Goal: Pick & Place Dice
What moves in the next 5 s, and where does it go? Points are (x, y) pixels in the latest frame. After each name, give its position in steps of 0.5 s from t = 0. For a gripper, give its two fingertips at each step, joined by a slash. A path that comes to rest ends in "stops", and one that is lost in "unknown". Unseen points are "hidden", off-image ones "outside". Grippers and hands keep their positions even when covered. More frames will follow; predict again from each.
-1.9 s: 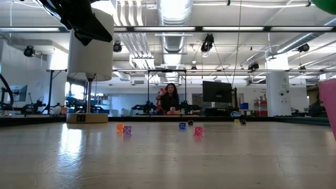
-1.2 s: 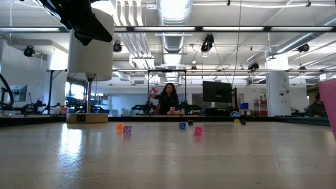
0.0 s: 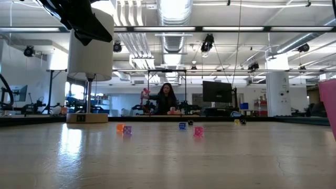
robot's left gripper: (111, 40)/(111, 39) (111, 40)/(111, 39) (111, 40)/(111, 39) (111, 40)/(111, 39) (111, 40)/(111, 39) (111, 40)/(111, 39) (111, 40)/(111, 39) (111, 40)/(111, 39) (111, 40)/(111, 39) (112, 40)/(111, 39) (99, 29)/(98, 27)
robot's right gripper: outside outside outside outside outside outside outside outside outside/(268, 6) (261, 5)/(260, 16) (250, 19)/(246, 30)

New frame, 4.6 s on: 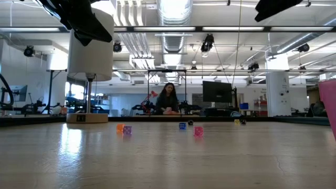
large orange foam die: hidden hidden hidden hidden hidden hidden (17, 104) (60, 106) (60, 106) (68, 106) (108, 107)
robot's left gripper: (111, 40)/(111, 39) (92, 25)/(91, 23) (40, 10)/(37, 5) outside outside outside outside (72, 92)/(72, 90) (4, 43)/outside outside (78, 107)/(75, 104)
robot's right gripper: (257, 11)/(256, 21) (251, 19)/(245, 32) (236, 12)/(224, 32) (234, 10)/(222, 30) (234, 10)/(222, 30) (234, 9)/(222, 29) (234, 10)/(222, 29) (233, 9)/(221, 29) (231, 6)/(220, 27) stops

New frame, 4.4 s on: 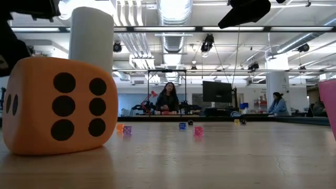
large orange foam die: (60, 106) (100, 107) (140, 109) (172, 110) stops
robot's left gripper: outside (56, 107)/(53, 104) (133, 107)/(134, 106) (146, 103)/(147, 103) (125, 61)/(125, 60) (109, 30)/(108, 28) (108, 30)/(107, 28) (107, 32)/(106, 30) stops
robot's right gripper: (231, 6)/(220, 27) (230, 4)/(219, 26) (230, 4)/(219, 26) (230, 4)/(219, 26) (214, 37)/(214, 49) (198, 50)/(201, 60) (171, 62)/(181, 67) (163, 73)/(177, 76) (165, 81)/(178, 83) (163, 84)/(176, 86) (162, 77)/(172, 79)

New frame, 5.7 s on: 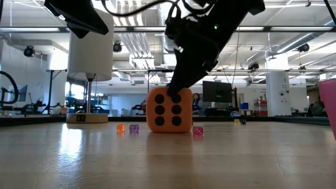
robot's right gripper: (169, 93)/(178, 92) (171, 97)/(179, 96) (171, 95)/(178, 94) (171, 92)/(177, 91) (174, 96)/(180, 95) (175, 95)/(181, 96) (177, 96)/(182, 96) (177, 97)/(182, 97) (182, 93)/(183, 93) (178, 88)/(181, 89) (181, 85)/(183, 86)

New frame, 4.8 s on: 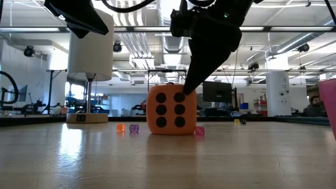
robot's right gripper: (186, 92)/(188, 92) (176, 82)/(179, 85) (175, 81)/(178, 86) (170, 83)/(173, 88) (165, 93)/(169, 95) (168, 79)/(171, 85) (174, 82)/(175, 88) (176, 86)/(176, 91) (175, 84)/(172, 88) (174, 81)/(171, 86) (175, 94)/(172, 96)

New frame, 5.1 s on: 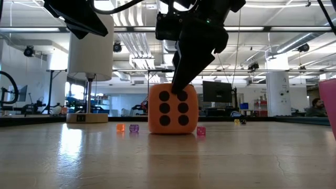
large orange foam die: (173, 109) (173, 109) (173, 109) (178, 94) (182, 79) (197, 61) (255, 29) (305, 14) (334, 7) hidden hidden
robot's left gripper: (107, 34)/(106, 32) (107, 34)/(106, 32) (107, 34)/(106, 32) (107, 34)/(106, 32) (106, 34)/(105, 32) (106, 34)/(105, 32) (106, 34)/(105, 32) (107, 34)/(106, 32) (107, 34)/(106, 32) (107, 33)/(106, 31) (114, 14)/(113, 11)
robot's right gripper: (175, 95)/(172, 97) (177, 95)/(173, 98) (176, 95)/(172, 98) (175, 95)/(172, 97) (172, 74)/(170, 81) (196, 39)/(188, 54) outside/(235, 26) outside outside outside outside

